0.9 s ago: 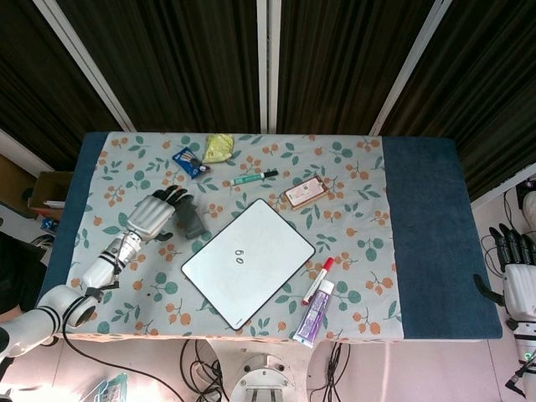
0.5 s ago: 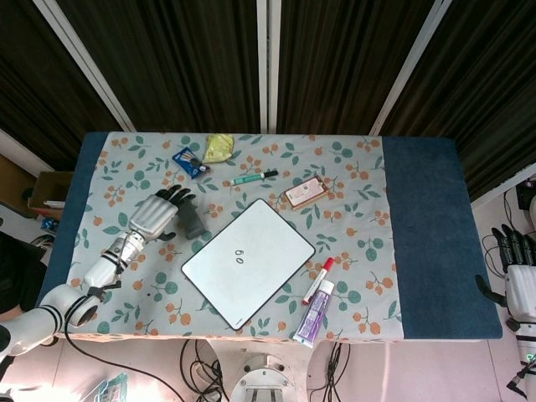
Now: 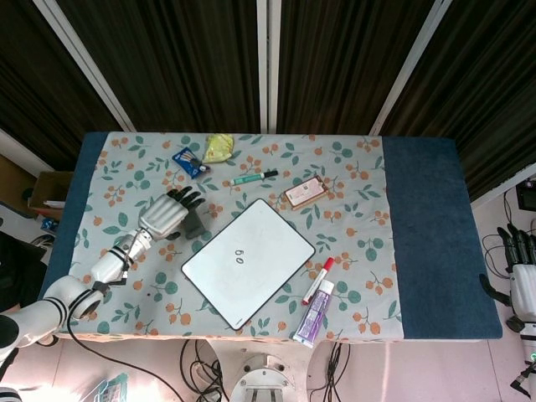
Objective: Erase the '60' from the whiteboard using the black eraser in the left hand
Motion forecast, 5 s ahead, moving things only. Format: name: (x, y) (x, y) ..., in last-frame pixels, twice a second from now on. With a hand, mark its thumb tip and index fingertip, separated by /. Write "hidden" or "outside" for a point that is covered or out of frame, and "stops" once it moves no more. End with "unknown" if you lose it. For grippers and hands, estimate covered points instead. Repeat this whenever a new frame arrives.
black whiteboard eraser: (189, 219) (189, 219) (190, 218) (195, 219) (216, 246) (222, 263) (230, 259) (244, 249) (240, 253) (211, 253) (174, 232)
left robot hand: (180, 233)/(204, 200) (183, 229)/(203, 207) (185, 227)/(203, 209) (190, 230)/(207, 211) (211, 257)/(231, 239) (217, 273)/(239, 257) (225, 270)/(246, 254) (239, 259)/(261, 243) (235, 263)/(257, 247) (206, 264)/(228, 247) (170, 244)/(188, 223)

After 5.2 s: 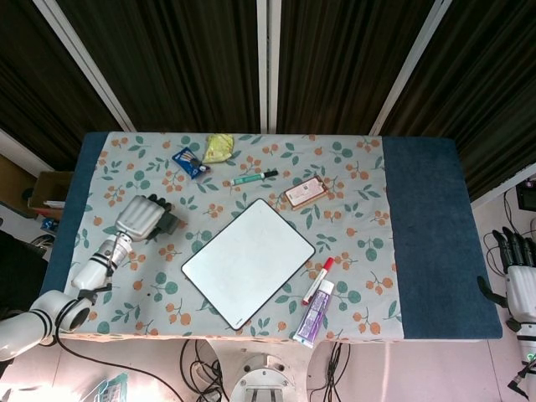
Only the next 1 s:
left robot hand: (156, 230)/(171, 208) (161, 233)/(183, 199) (127, 245)/(132, 195)
right robot hand: (478, 276)/(493, 230) (482, 277)/(497, 231) (488, 281)/(504, 234)

